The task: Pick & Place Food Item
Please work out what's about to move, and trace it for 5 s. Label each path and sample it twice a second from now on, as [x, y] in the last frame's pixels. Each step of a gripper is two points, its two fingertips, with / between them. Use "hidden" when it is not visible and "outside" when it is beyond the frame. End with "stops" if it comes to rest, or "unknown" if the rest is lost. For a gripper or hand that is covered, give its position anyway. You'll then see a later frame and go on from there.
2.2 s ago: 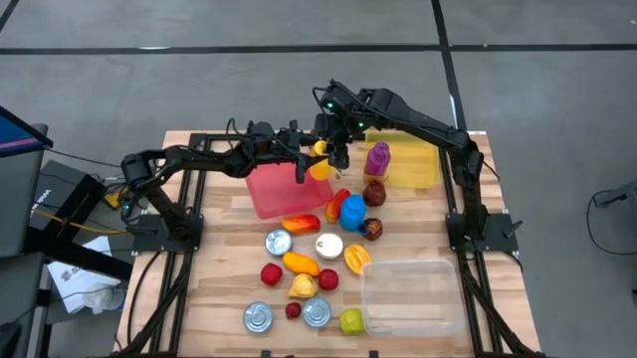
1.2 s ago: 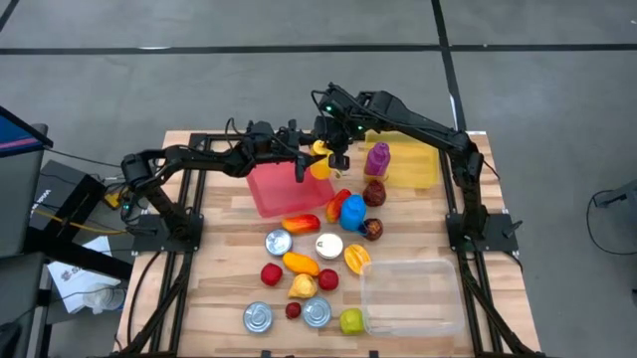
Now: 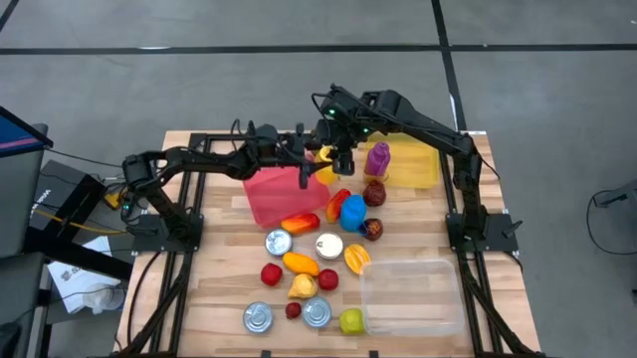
yellow bottle: [326, 166] [326, 166] [326, 166] [326, 167] [326, 167] [326, 167] [326, 168] [326, 169] [326, 169] [329, 165] [340, 147]
robot's left gripper: [332, 149]/[333, 162] [332, 148]/[334, 162] [332, 148]/[334, 162] [332, 149]/[334, 162] [332, 148]/[334, 162] [332, 149]/[334, 162] [332, 149]/[334, 162] [332, 148]/[334, 163] [329, 143]/[331, 164] [306, 144]/[306, 168] [298, 157]/[298, 179]
robot's right gripper: [327, 156]/[328, 144] [328, 158]/[328, 146] [327, 157]/[328, 146] [325, 161]/[325, 150] [329, 161]/[330, 150] [328, 159]/[328, 150] [328, 156]/[328, 154] [329, 158]/[329, 155] [329, 158]/[329, 156] [330, 158]/[330, 155] [347, 135]/[347, 132]

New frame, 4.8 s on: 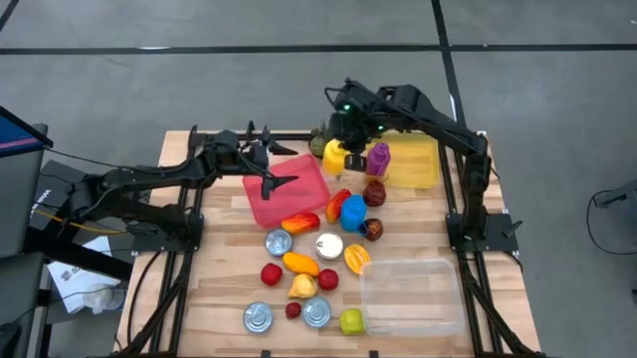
yellow bottle: [335, 156] [349, 128] [366, 107] [386, 116] [394, 121] [388, 131] [384, 136] stops
robot's right gripper: [341, 144]/[341, 141] [355, 117]/[356, 115] [371, 96]/[373, 94] [388, 99]/[390, 97] [396, 100]/[397, 99] [389, 111]/[391, 110] [385, 118]/[386, 116] [381, 119]/[383, 117] [383, 124]/[387, 121] [384, 125]/[389, 120] [374, 124]/[380, 117]

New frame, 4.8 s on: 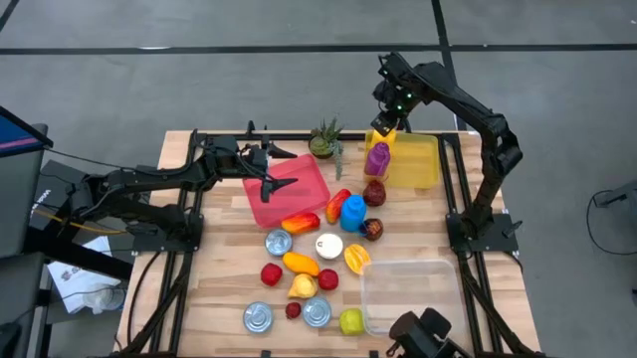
robot's left gripper: [298, 157]/[299, 179] [298, 157]/[299, 179] [298, 156]/[299, 177] [298, 156]/[299, 178] [302, 165]/[301, 186] [316, 184]/[312, 203] [327, 186]/[323, 204] [336, 188]/[332, 208] [344, 195]/[339, 214] [323, 169]/[321, 189] [304, 170]/[305, 189]
robot's right gripper: [381, 125]/[387, 119] [345, 109]/[350, 101] [285, 105]/[287, 92] [294, 109]/[296, 94] [330, 154]/[332, 140] [343, 188]/[346, 175] [359, 203]/[362, 191] [368, 206]/[371, 194] [366, 204]/[370, 193] [358, 204]/[361, 193] [350, 206]/[354, 195]

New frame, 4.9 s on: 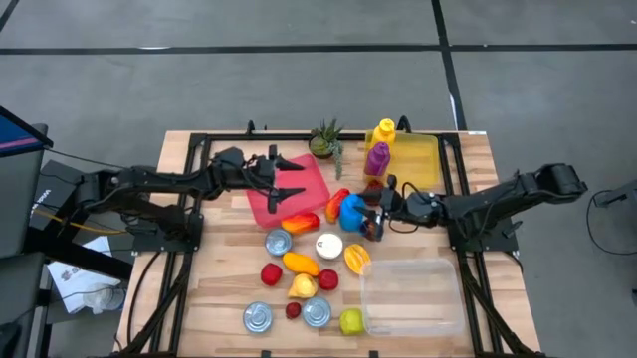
blue bottle: [352, 213] [350, 213] [347, 213] [344, 214] [345, 215] [344, 214] [343, 213] [343, 212] [348, 207] [353, 202] [358, 188]
robot's right gripper: [352, 206]/[356, 195] [349, 205]/[352, 196] [350, 202]/[351, 200] [348, 207]/[349, 204] [345, 208]/[348, 196] [342, 206]/[346, 194] [341, 205]/[344, 195] [342, 201]/[343, 199] [342, 200]/[342, 198] [347, 193]/[349, 191] [356, 180]/[358, 178]

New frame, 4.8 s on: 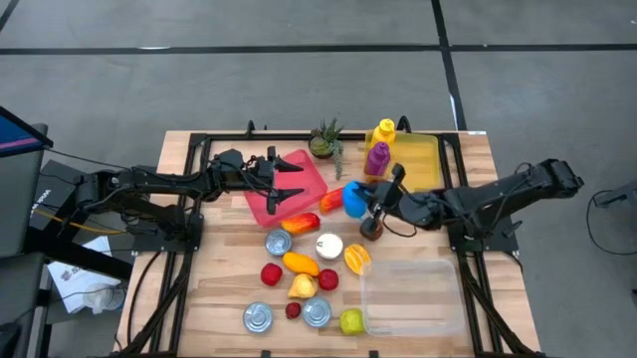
blue bottle: [355, 199] [363, 172] [370, 145] [387, 125] [398, 124] [402, 132] [404, 144] [403, 155] [403, 159] [403, 163] [403, 164]
robot's right gripper: [353, 187]/[355, 185] [362, 157]/[365, 155] [377, 128]/[380, 127] [389, 112]/[392, 110] [401, 109]/[405, 108] [406, 119]/[409, 118] [413, 125]/[416, 125] [408, 139]/[410, 139] [408, 149]/[410, 149] [407, 149]/[410, 149] [402, 150]/[412, 150]

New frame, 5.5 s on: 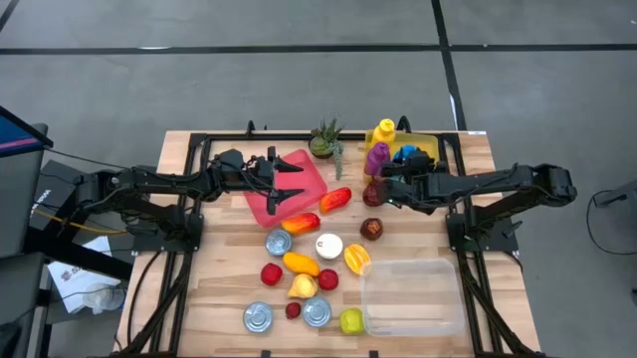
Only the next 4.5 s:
robot's left gripper: [304, 171]/[305, 190] [304, 171]/[305, 190] [304, 171]/[305, 190] [304, 171]/[305, 190] [304, 177]/[304, 195] [291, 184]/[292, 202] [285, 203]/[286, 221] [294, 208]/[296, 226] [301, 210]/[302, 228] [301, 213]/[303, 231]
robot's right gripper: [401, 147]/[416, 147] [396, 130]/[412, 129] [366, 141]/[380, 133] [327, 174]/[332, 157] [319, 228]/[317, 211] [321, 244]/[319, 228] [327, 241]/[326, 226] [332, 245]/[331, 230] stops

